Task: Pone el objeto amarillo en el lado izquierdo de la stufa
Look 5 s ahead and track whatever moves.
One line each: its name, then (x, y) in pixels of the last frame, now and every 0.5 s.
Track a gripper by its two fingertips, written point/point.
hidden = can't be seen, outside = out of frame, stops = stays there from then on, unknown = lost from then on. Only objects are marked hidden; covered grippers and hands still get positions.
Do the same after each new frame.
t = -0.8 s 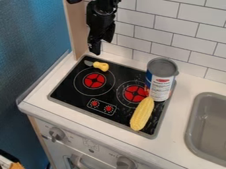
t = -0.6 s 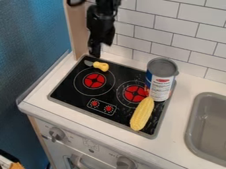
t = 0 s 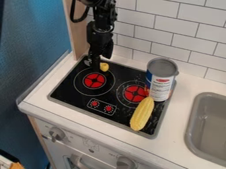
toy knife with yellow handle: (97, 66) (98, 66) (99, 66) (101, 66) (120, 72) (143, 82) (164, 106) (169, 118) (163, 123) (145, 107) (127, 83)
yellow corn cob: (142, 114) (142, 114) (142, 114) (142, 114) (142, 114) (142, 114) (142, 114) (142, 114) (142, 114) (126, 99) (113, 79)
blue and white tin can: (161, 80) (161, 80) (161, 80) (161, 80) (161, 80) (161, 80) (161, 80) (161, 80) (161, 80) (160, 77) (156, 72)
black robot gripper: (96, 72)/(109, 59) (94, 71)/(105, 62) (97, 72)/(106, 64) (100, 72)/(107, 65) (121, 79)/(127, 72) (146, 92)/(153, 83) (167, 115)/(175, 106) (172, 128)/(180, 118) (166, 133)/(173, 123) (148, 116)/(154, 106) (129, 89)/(134, 80)

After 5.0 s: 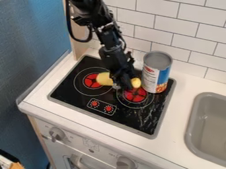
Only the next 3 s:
toy knife with yellow handle: (127, 83) (115, 75) (100, 80) (99, 82) stops
yellow corn cob: (113, 79) (124, 64) (129, 60) stops
black robot gripper: (129, 89)/(134, 80) (117, 81)/(122, 72) (102, 85)/(107, 77) (99, 88)/(106, 80) (97, 82)/(106, 72) (95, 73)/(106, 60) (94, 70)/(103, 52)

